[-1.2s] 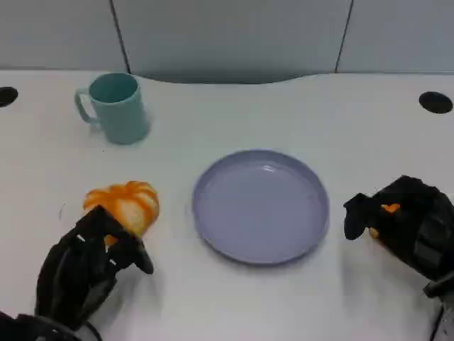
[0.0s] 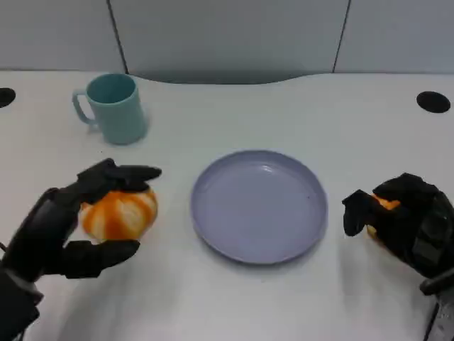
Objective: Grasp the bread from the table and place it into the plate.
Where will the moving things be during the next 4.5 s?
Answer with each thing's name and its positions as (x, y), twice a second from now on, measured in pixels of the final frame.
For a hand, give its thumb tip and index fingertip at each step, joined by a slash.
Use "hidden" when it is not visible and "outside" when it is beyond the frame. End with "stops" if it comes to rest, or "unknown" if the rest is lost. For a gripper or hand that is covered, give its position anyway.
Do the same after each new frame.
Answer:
round orange striped bread: (121, 210) (121, 210) (128, 209) (156, 171) (195, 129) (223, 161) (252, 193) (258, 198) stops
left robot hand: (138, 244)/(160, 172) (130, 242)/(145, 180) (131, 236)/(142, 185) (157, 197)/(167, 149) (185, 154)/(195, 95) (192, 164)/(205, 98) (199, 175)/(216, 102) (191, 200)/(195, 137) (178, 228)/(166, 180) (165, 256)/(138, 223)
right robot hand: (350, 234)/(374, 192) (345, 232)/(369, 190) (342, 229)/(366, 190) (339, 224)/(361, 188) (334, 221)/(356, 185) (331, 223)/(353, 186) (328, 224)/(350, 187) (334, 227)/(359, 189) (343, 230)/(371, 190) (353, 234)/(384, 191)

